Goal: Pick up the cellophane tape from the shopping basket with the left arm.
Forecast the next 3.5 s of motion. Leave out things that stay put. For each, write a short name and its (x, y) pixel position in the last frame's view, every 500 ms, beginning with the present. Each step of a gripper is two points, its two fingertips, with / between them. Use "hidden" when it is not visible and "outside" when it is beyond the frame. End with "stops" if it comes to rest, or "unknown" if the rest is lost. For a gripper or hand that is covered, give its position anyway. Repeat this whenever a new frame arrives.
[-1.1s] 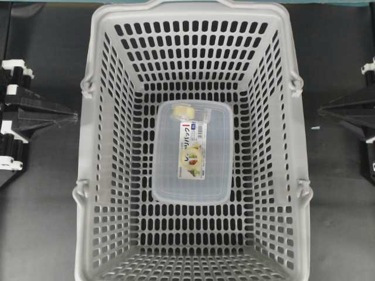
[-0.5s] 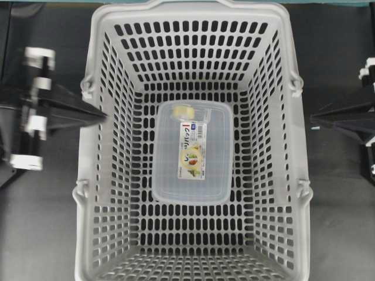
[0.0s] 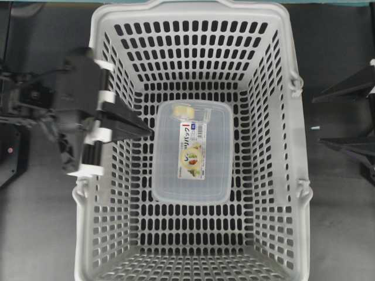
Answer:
yellowish cellophane tape roll: (191, 157) (191, 157) (191, 157) (191, 157) (191, 157) (193, 155) (191, 141) (189, 137)
robot's left gripper: (153, 131)/(152, 135) (184, 115)/(179, 161) (194, 131)/(189, 173) (193, 136)/(188, 177) (192, 145)/(188, 176) (197, 142)/(193, 168) (188, 123)/(185, 153) (189, 120)/(186, 151)
robot's right gripper: (334, 151)/(327, 98) (334, 150)/(328, 99) (338, 149)/(331, 98) (341, 149)/(334, 96) stops

